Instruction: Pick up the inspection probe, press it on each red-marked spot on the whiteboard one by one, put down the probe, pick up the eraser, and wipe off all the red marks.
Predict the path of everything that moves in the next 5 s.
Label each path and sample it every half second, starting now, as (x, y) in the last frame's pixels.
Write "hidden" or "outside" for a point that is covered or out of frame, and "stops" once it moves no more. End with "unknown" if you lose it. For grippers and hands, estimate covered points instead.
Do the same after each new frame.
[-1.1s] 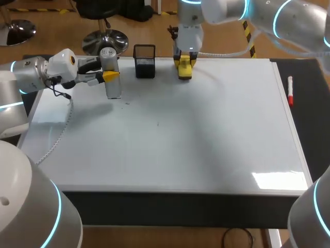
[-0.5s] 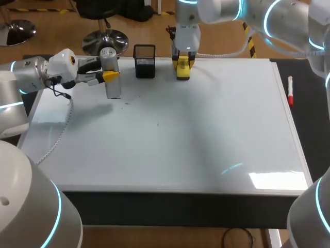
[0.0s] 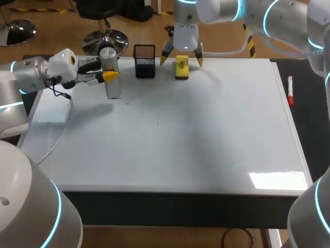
silver inspection probe: (111, 73) (111, 73) (111, 73) (111, 73) (111, 73) (111, 73) (111, 73) (111, 73) (120, 57) (128, 44) (136, 30)
robot's left gripper: (114, 64) (115, 64) (114, 64) (115, 64) (114, 64) (115, 64) (115, 64) (115, 64) (123, 48) (126, 26) (139, 17)
robot's right gripper: (182, 65) (193, 60) (202, 49) (218, 40) (231, 34) (240, 36) (241, 39) stops

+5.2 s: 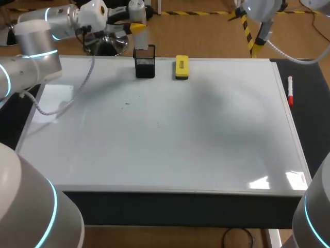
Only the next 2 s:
silver inspection probe: (139, 24) (144, 28) (144, 32) (145, 37) (146, 42)
robot's left gripper: (143, 16) (149, 19) (148, 24) (148, 28) (150, 34)

